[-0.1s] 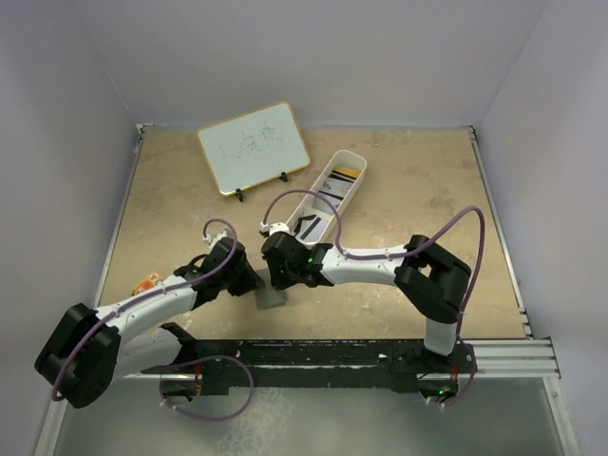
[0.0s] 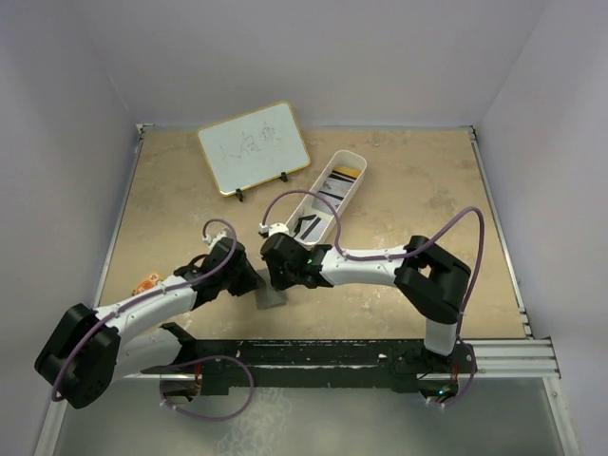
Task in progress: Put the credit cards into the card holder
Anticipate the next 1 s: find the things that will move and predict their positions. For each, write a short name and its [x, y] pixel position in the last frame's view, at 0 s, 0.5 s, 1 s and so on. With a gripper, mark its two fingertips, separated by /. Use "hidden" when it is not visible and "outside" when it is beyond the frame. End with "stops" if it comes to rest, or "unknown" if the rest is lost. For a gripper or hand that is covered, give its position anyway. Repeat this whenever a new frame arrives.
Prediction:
robot's left gripper: [258, 285]/[263, 282] [231, 240]/[247, 230] [212, 216]/[233, 209]
robot's right gripper: [274, 285]/[274, 285] [266, 256]/[286, 247] [313, 235]/[345, 226]

